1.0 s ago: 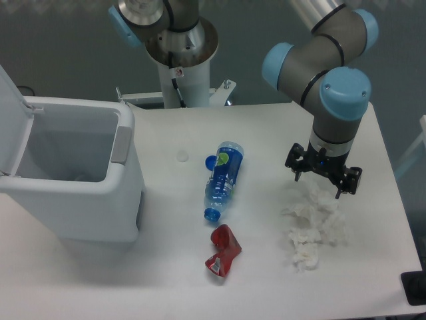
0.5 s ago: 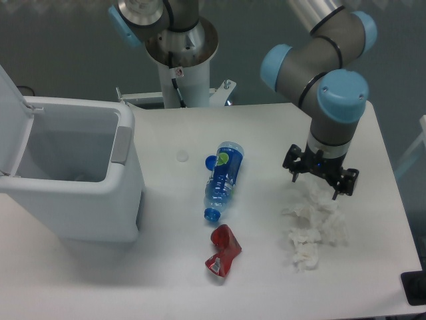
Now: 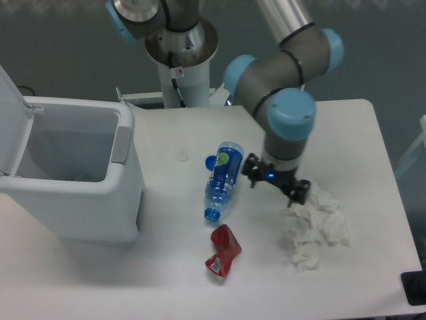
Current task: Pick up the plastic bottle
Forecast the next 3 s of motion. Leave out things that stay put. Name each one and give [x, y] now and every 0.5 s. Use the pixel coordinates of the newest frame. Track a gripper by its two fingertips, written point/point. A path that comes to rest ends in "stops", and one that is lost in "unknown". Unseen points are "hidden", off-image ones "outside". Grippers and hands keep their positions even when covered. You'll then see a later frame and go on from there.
blue plastic bottle: [223, 181] [223, 181] [223, 181] [223, 181] [226, 182] [243, 184] [279, 181]
gripper: [289, 204]/[256, 186] [249, 203]/[215, 188] [232, 211]/[198, 199] [226, 215]/[198, 206] [218, 216]/[206, 212] [231, 220]/[226, 218] [267, 210]/[264, 209]

